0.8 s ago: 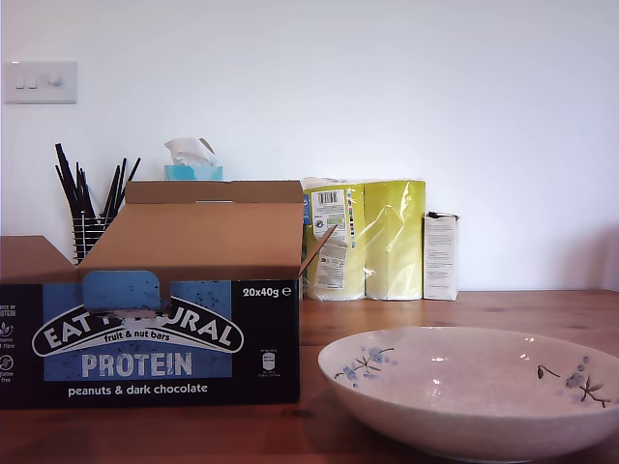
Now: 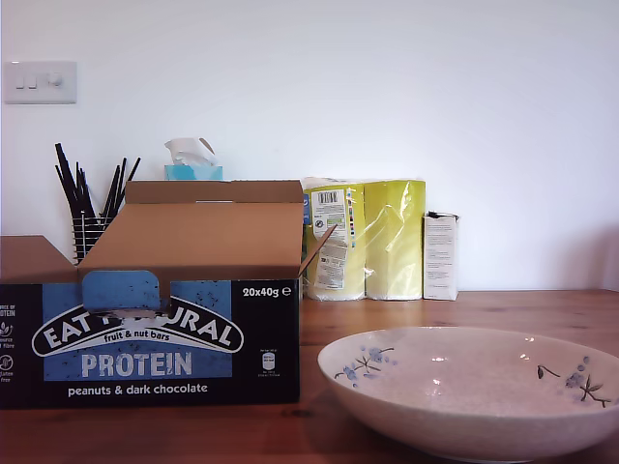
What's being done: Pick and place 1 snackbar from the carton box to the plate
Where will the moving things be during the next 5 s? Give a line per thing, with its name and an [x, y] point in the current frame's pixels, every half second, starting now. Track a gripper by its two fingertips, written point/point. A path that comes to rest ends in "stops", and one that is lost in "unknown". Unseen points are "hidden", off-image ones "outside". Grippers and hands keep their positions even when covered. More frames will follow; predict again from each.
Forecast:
blue wrapped snack bar: hidden hidden hidden hidden hidden hidden hidden hidden [117, 248] [188, 191] [277, 120]
left gripper: outside outside [108, 147]/[118, 141] [125, 203]/[139, 200] [109, 261]/[158, 265] [98, 291]/[150, 292] [94, 310]/[136, 307] [105, 308]/[130, 305] [117, 260]/[149, 259] [187, 189]/[223, 188] [271, 113]/[310, 110]
right gripper: outside outside outside [558, 129]/[573, 139] [540, 129]/[556, 139] [535, 128]/[550, 139] [533, 127]/[549, 138] [530, 124]/[545, 135] [525, 121]/[540, 132] [555, 102]/[569, 113] [593, 79]/[608, 89]

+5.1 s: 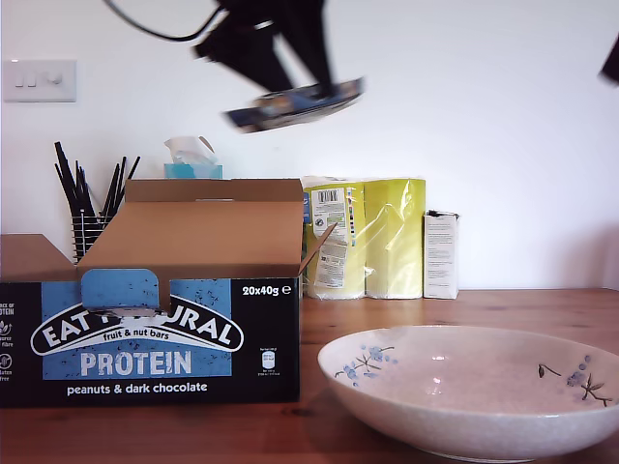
blue wrapped snack bar: [295, 105] [399, 201] [490, 292] [476, 323] [475, 370] [476, 381] stops
left gripper: [288, 98]/[328, 95] [391, 192]/[433, 189] [481, 281]/[526, 279] [467, 307]/[514, 313] [467, 320]/[505, 323] [443, 231]/[454, 228] [312, 180]/[320, 178] [173, 148]/[179, 145] [73, 122]/[80, 118] outside outside
right gripper: [601, 74]/[615, 84] outside outside outside outside outside [542, 46]/[552, 56] [563, 70]/[571, 78] [603, 66]/[609, 74] outside outside

